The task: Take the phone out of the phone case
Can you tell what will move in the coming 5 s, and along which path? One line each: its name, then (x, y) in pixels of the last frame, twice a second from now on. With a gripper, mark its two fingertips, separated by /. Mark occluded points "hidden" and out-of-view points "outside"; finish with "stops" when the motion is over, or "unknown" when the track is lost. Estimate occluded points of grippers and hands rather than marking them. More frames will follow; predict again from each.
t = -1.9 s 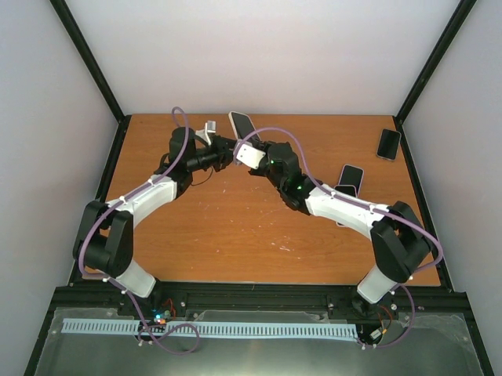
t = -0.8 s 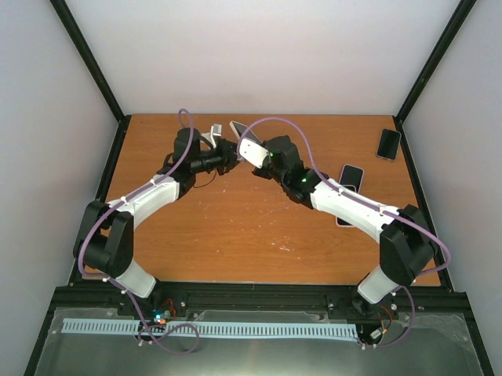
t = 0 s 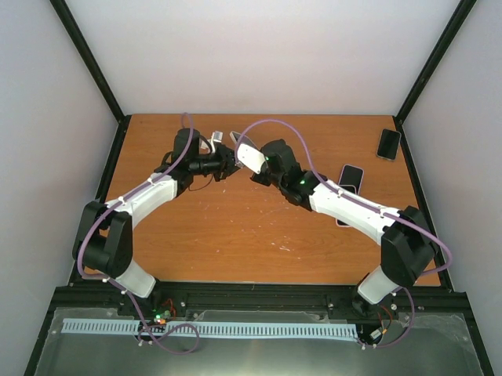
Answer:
beige phone case: (246, 148) (246, 149) (233, 145) (228, 145) (231, 147) (233, 149) (234, 152) (237, 156) (241, 163) (243, 171) (243, 181)
black phone: (248, 147) (249, 147) (251, 150) (265, 148) (278, 146) (283, 148) (284, 144) (281, 146) (277, 158) (271, 167) (269, 166)
robot's left gripper: (246, 160)/(247, 158) (246, 161)/(247, 159) (223, 158)/(225, 156) (226, 160)/(227, 158) (228, 165)/(230, 164) (230, 167)/(232, 165) (232, 170)/(233, 168) (233, 172)/(235, 170) (237, 180)/(238, 178) (238, 186)/(239, 184) (234, 194)/(238, 190)
robot's right gripper: (253, 155)/(254, 153) (254, 158)/(255, 156) (260, 155)/(261, 153) (273, 152)/(274, 150) (290, 154)/(291, 153) (290, 153)/(291, 152) (288, 150)/(289, 148) (286, 152)/(287, 151) (276, 165)/(277, 164) (272, 172)/(272, 170) (270, 172)/(271, 171)

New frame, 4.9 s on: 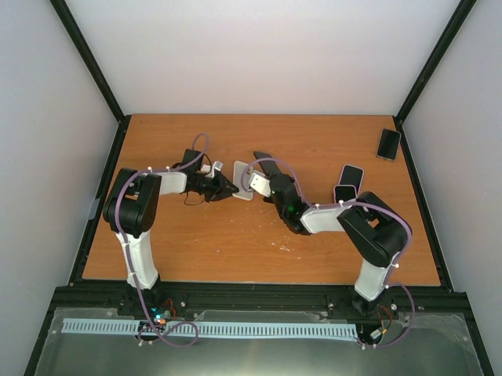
black phone: (268, 168) (273, 157) (269, 152) (260, 152) (254, 153) (255, 153) (256, 155) (261, 169) (264, 179) (265, 183) (266, 185)
robot's left gripper: (235, 193)/(238, 190) (225, 195)/(239, 183) (226, 160)/(237, 149) (234, 156)/(241, 144) (244, 155)/(247, 147) (248, 152)/(249, 150) (249, 153)/(250, 152) (250, 168)/(251, 167) (260, 177)/(261, 176) (260, 183)/(261, 182) (262, 184)/(263, 183)
robot's right gripper: (270, 173)/(271, 172) (275, 165)/(276, 163) (274, 162)/(274, 160) (261, 162)/(261, 161) (256, 164)/(256, 163) (258, 167)/(258, 166) (264, 176)/(275, 157) (279, 148)/(305, 123) (291, 103)/(310, 99) (297, 85)/(294, 101) (299, 83)/(293, 103)

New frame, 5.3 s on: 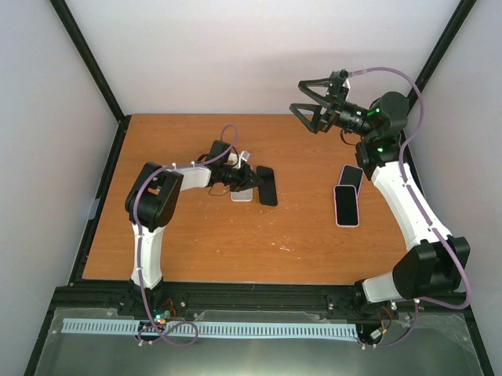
robot's left gripper: (262, 184)/(263, 183) (261, 184)/(263, 183) (263, 180)/(264, 179) (259, 183)/(266, 179) (254, 178)/(268, 171) (250, 164)/(268, 157) (244, 151)/(264, 146) stops
robot's right gripper: (299, 85)/(291, 106) (300, 90)/(293, 111) (295, 104)/(295, 121) (294, 111)/(297, 126) (298, 127)/(315, 131) (317, 158)/(346, 152) (338, 180)/(368, 182) (334, 197)/(363, 199) (333, 203)/(361, 205) stops

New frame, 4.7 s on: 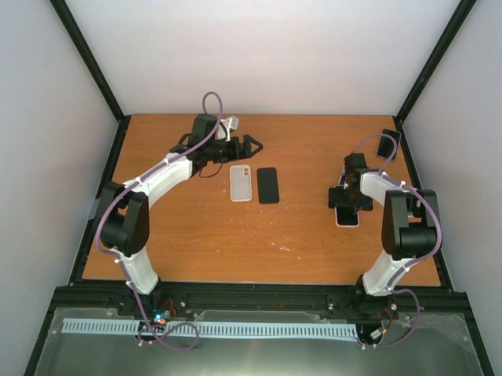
phone in pink case: (346, 206) (347, 194) (346, 179) (333, 149) (308, 152) (303, 153) (303, 153) (295, 145) (292, 139) stops
robot's left gripper: (242, 152)/(261, 146) (242, 152)/(261, 146) (244, 155)/(261, 150) (257, 159)/(271, 158) (277, 159)/(290, 162) (286, 167)/(294, 170) (291, 170)/(292, 171) (280, 166)/(281, 166) (277, 158)/(277, 158) stops
robot's right gripper: (333, 205)/(359, 207) (337, 205)/(358, 207) (335, 171)/(357, 175) (323, 142)/(340, 151) (298, 144)/(315, 154) (292, 144)/(309, 155) (292, 146)/(309, 156) (288, 141)/(309, 148) (294, 134)/(304, 137) (291, 140)/(293, 142) (291, 141)/(292, 141)

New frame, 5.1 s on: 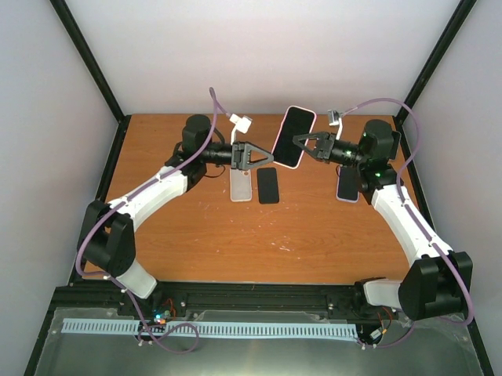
phone in pink case: (293, 137) (295, 132) (294, 135) (295, 135) (294, 135) (295, 136) (296, 135) (291, 137) (285, 141) (278, 144) (275, 151)
robot's right gripper: (294, 139)/(294, 140) (296, 135)/(296, 135) (295, 138)/(295, 138) (295, 138)/(295, 138) (295, 139)/(295, 139) (295, 138)/(295, 139) (296, 138)/(296, 138) (292, 139)/(292, 139) (282, 146)/(282, 146) (277, 149)/(277, 149) (274, 156)/(274, 156)

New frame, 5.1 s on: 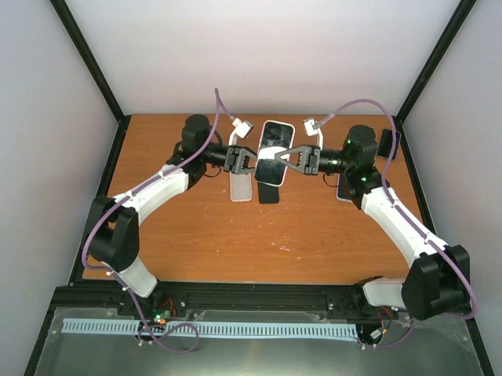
phone in pink case: (275, 153) (273, 152) (271, 147) (268, 145) (265, 146) (264, 147) stops
robot's left gripper: (270, 166)/(268, 167) (267, 166)/(267, 166) (266, 157)/(266, 156) (263, 156)/(264, 155) (262, 156)/(263, 155) (263, 160)/(264, 158) (263, 159)/(264, 157) (263, 157)/(263, 156) (261, 153)/(262, 152) (261, 154)/(262, 153) (260, 158)/(261, 156)
robot's right gripper: (274, 159)/(274, 159) (271, 159)/(271, 159) (279, 154)/(280, 154) (284, 144)/(297, 137) (267, 155)/(281, 139) (259, 167)/(269, 150) (259, 164)/(267, 149) (260, 159)/(268, 145) (261, 153)/(264, 148) (263, 151)/(264, 150) (265, 151)/(266, 149)

